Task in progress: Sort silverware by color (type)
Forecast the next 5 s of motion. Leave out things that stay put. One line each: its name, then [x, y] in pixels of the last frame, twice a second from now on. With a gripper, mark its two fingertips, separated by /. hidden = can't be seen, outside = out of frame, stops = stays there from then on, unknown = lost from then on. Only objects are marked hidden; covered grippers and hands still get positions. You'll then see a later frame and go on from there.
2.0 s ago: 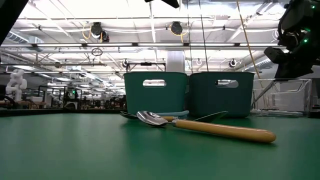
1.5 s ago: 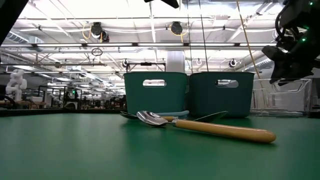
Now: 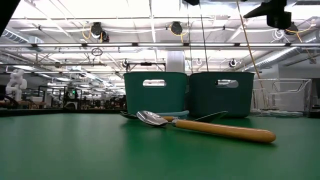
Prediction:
wooden-handled spoon: [206, 127] [206, 127] [206, 127] [206, 127] [192, 131] [186, 128] [187, 97] [192, 43] [194, 19] [193, 7] [192, 1]
robot's left gripper: [196, 1]/outside [182, 16]/outside [171, 96]/[217, 83] [174, 110]/[212, 103] [169, 136]/[195, 133] [169, 135]/[179, 133] [164, 106]/[176, 105] [179, 57]/[189, 55] [188, 22]/[196, 19] [200, 3]/outside outside
robot's right gripper: outside/[245, 14] outside outside outside outside outside outside outside outside outside outside

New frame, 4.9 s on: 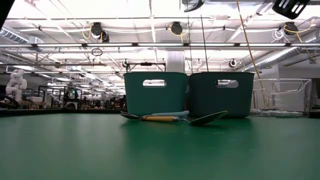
wooden-handled spoon: [194, 1] [186, 1] [176, 7] [162, 33] [160, 53] [162, 66] [157, 76] [159, 79] hidden hidden hidden
robot's left gripper: outside outside [173, 10]/[176, 8] [159, 35]/[162, 34] [158, 57]/[160, 57] [164, 67]/[166, 66] [154, 70]/[156, 70] [163, 79]/[165, 79] [152, 100]/[156, 100] [153, 100]/[157, 100] [153, 95]/[162, 93]
robot's right gripper: outside outside outside/[263, 3] outside/[252, 8] outside/[249, 7] outside/[248, 10] outside/[248, 10] outside/[249, 9] outside/[248, 10] [242, 2]/[245, 14] [242, 0]/[245, 13]

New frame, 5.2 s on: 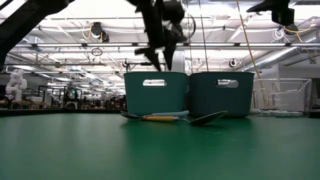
light blue-handled spoon: [151, 116] [151, 116] [151, 116] [151, 116] [151, 116] [151, 116] [151, 116] [149, 117] [138, 118] [126, 119] [121, 120]
light blue-handled utensil: [156, 114] [156, 114] [156, 114] [156, 114] [156, 114] [156, 114] [156, 114] [155, 115] [150, 116] [144, 117] [143, 118]
robot's left gripper: [161, 74]/[170, 72] [160, 47]/[168, 43] [148, 27]/[161, 20] [163, 63]/[182, 53] [174, 78]/[192, 69] [188, 73]/[186, 65] [179, 103]/[174, 106] [181, 118]/[174, 121] [180, 123]/[178, 125] [188, 124]/[187, 124] [173, 125]/[170, 126]
robot's right gripper: outside/[248, 9] outside outside/[261, 3] outside outside outside/[257, 1] outside/[245, 1] outside outside outside outside

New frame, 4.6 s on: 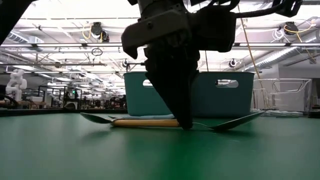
wooden-handled spoon: [188, 123] [183, 123] [190, 121] [212, 98] [217, 64] [208, 34] [214, 20] [231, 1] hidden hidden hidden
robot's left gripper: [187, 124]/[186, 125] [171, 126]/[168, 126] [183, 124]/[181, 124] [208, 108]/[209, 107] [239, 55]/[241, 53] [214, 35]/[215, 33] [233, 13]/[236, 10] outside outside outside outside
robot's right gripper: outside outside outside outside outside outside outside [267, 6]/[270, 16] outside/[258, 3] outside outside

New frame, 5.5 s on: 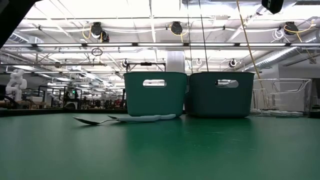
robot's right gripper: outside outside outside outside outside outside outside outside outside/[239, 0] outside/[244, 6] outside/[249, 4]

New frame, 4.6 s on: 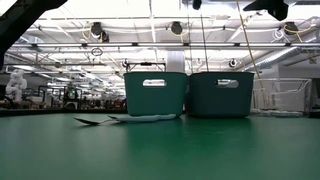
wooden-handled spoon: hidden hidden [194, 6] [178, 19] [174, 36] [170, 54] [168, 65] hidden hidden hidden hidden
light teal basket: [155, 94] [155, 94] [155, 94] [155, 94] [155, 94] [155, 94] [156, 92] [156, 89] [154, 90] [150, 92] [149, 93]
robot's left gripper: outside outside [194, 8]/[195, 6] [177, 20]/[178, 18] [173, 50]/[174, 49] [166, 64]/[167, 63] [160, 82]/[162, 80] [157, 90]/[158, 89] [146, 97]/[153, 93] [164, 67]/[171, 60] [123, 64]/[128, 62]
robot's right gripper: outside/[245, 8] outside/[251, 3] outside outside outside outside/[244, 1] outside/[244, 3] outside/[237, 2] outside/[229, 0] outside outside

